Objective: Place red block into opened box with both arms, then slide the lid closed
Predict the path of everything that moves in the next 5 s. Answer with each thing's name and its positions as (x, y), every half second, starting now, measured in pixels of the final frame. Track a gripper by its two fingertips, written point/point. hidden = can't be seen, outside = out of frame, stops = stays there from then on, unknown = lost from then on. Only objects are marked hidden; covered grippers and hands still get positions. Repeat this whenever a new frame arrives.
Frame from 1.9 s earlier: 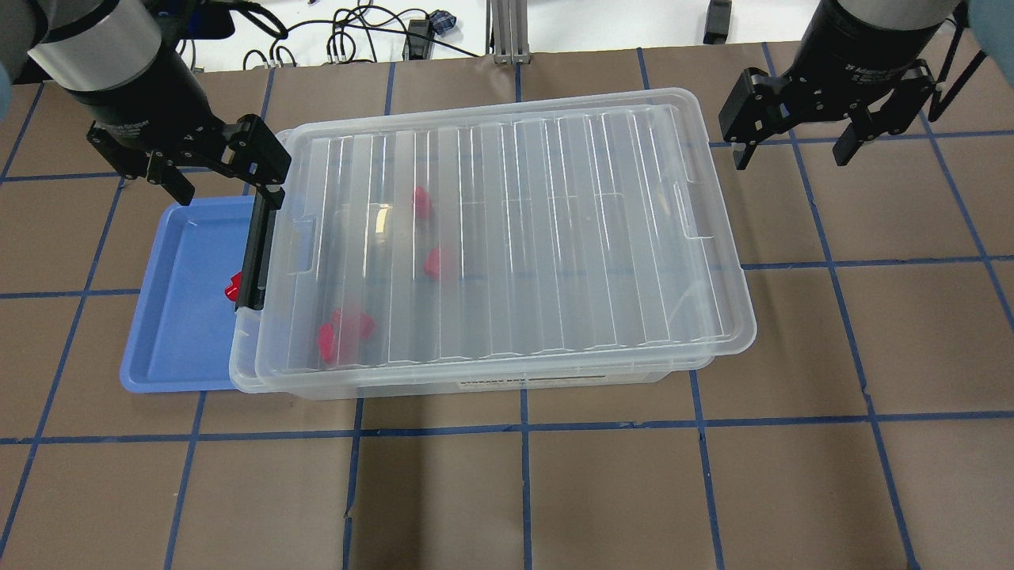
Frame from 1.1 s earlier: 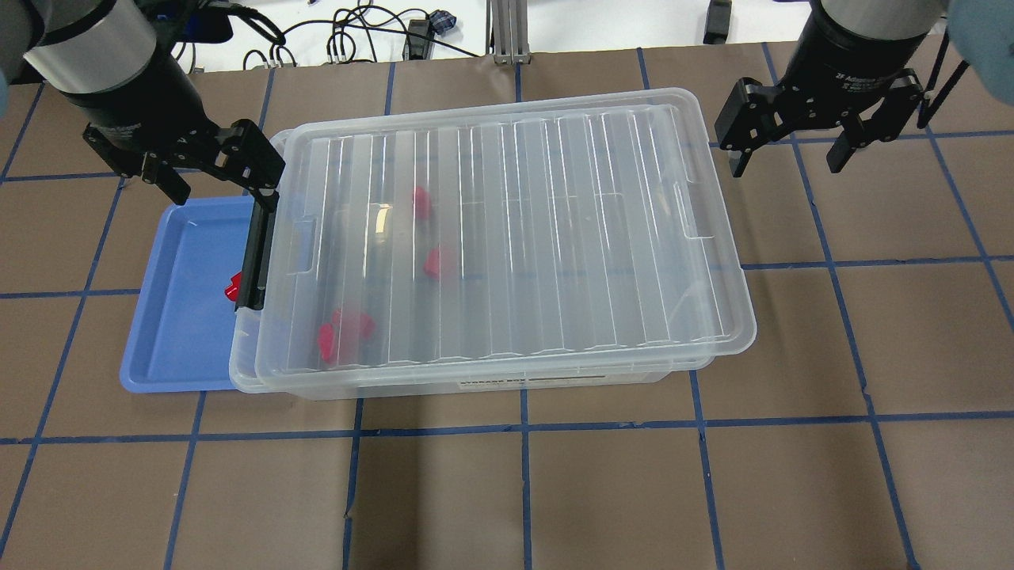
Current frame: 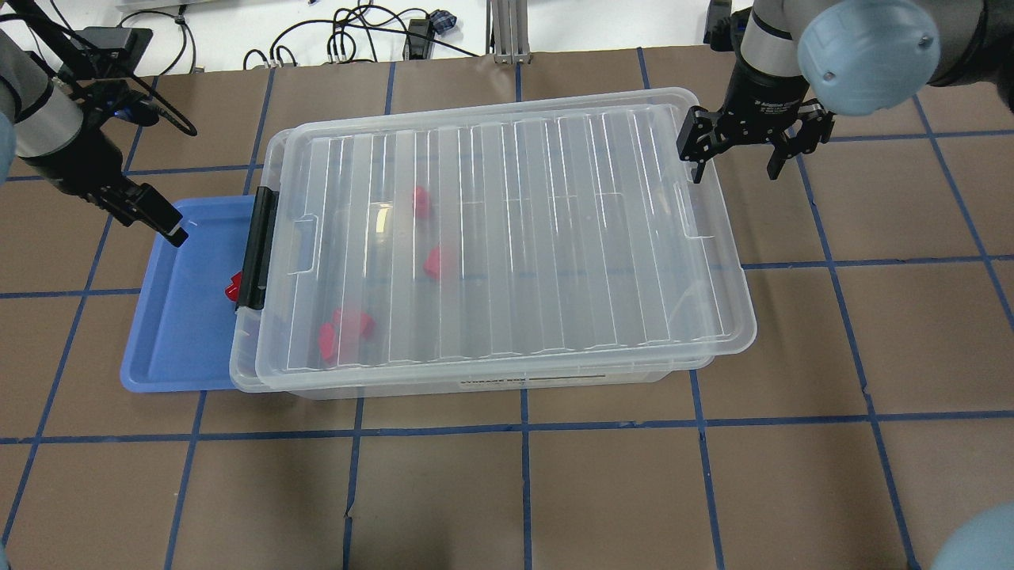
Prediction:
clear plastic lid: (501, 236) (501, 236) (502, 236) (505, 236) (533, 233) (562, 230) (589, 228) (607, 226) (627, 224) (638, 222) (642, 222)
red block: (238, 288) (238, 288) (238, 288) (238, 288) (237, 284) (237, 279) (225, 266) (184, 221) (250, 204) (301, 217) (331, 237)
robot's left gripper: (136, 225)/(182, 242) (175, 251)/(214, 266) (199, 269)/(232, 287) (214, 279)/(248, 296) (234, 280)/(265, 297) (242, 284)/(264, 297) (228, 267)/(242, 274) (170, 222)/(187, 226) (228, 200)/(251, 202) (299, 219)/(324, 218) (325, 240)/(348, 239)
robot's right gripper: (698, 178)/(768, 175) (705, 179)/(773, 177) (707, 181)/(774, 180) (707, 183)/(773, 181) (722, 178)/(789, 178) (754, 170)/(822, 171) (787, 161)/(854, 161) (805, 159)/(872, 158) (826, 159)/(893, 158) (840, 160)/(907, 155) (843, 156)/(911, 151)

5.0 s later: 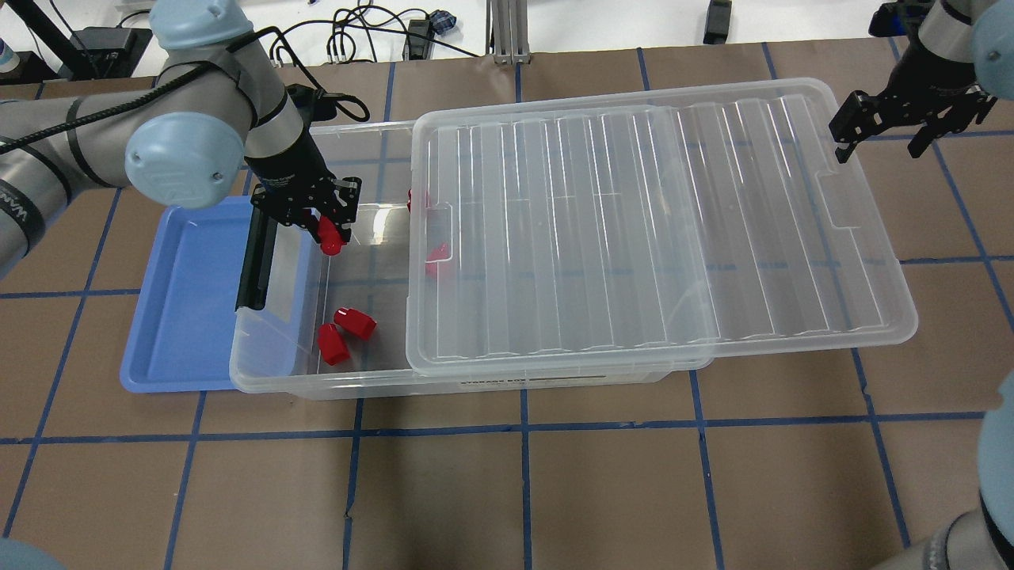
red block: (330, 236) (346, 247) (357, 259) (357, 270) (362, 278) (368, 285) stops
robot's left gripper: (324, 239)/(347, 237) (342, 249)/(364, 248) (351, 261)/(372, 259) (350, 272)/(371, 270) (349, 277)/(371, 275) (323, 247)/(379, 242) (306, 222)/(367, 217) (268, 175)/(339, 169) (241, 158)/(319, 153) (237, 160)/(317, 155) (235, 161)/(313, 161)
robot's right gripper: (842, 157)/(910, 152) (856, 142)/(929, 138) (867, 132)/(945, 129) (865, 135)/(944, 132) (863, 137)/(941, 134) (865, 141)/(943, 139) (865, 148)/(943, 146) (860, 156)/(935, 154) (884, 159)/(957, 153) (886, 179)/(956, 173) (881, 186)/(950, 180)

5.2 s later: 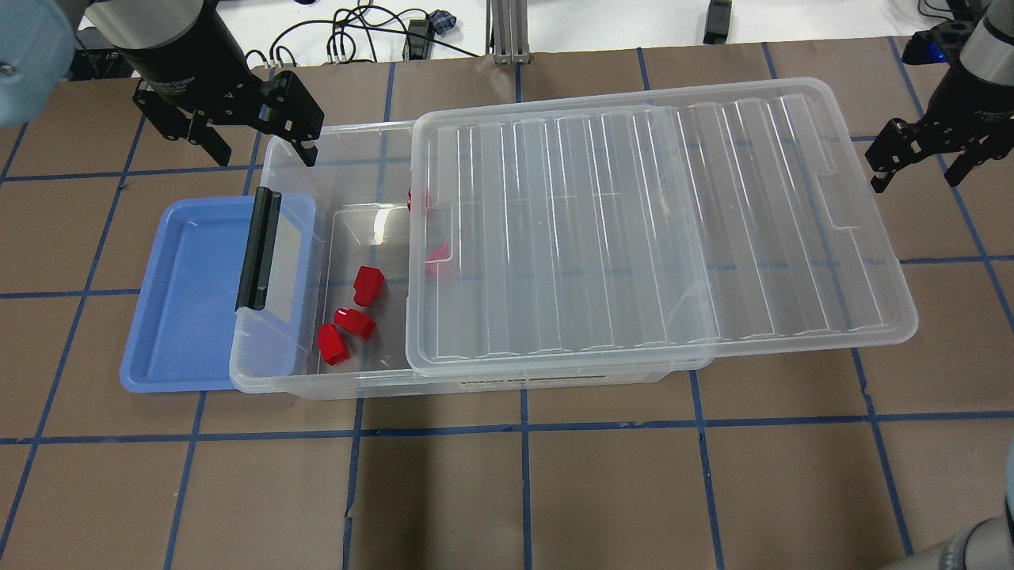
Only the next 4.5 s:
clear plastic lid: (642, 222) (638, 222) (613, 226) (575, 229) (529, 233) (496, 236) stops
robot's right gripper: (878, 187)/(947, 181) (869, 190)/(937, 186) (843, 190)/(912, 187) (804, 191)/(873, 190) (751, 190)/(821, 192) (721, 190)/(790, 194) (730, 172)/(801, 176) (744, 144)/(826, 147) (710, 158)/(795, 161) (710, 172)/(796, 179)

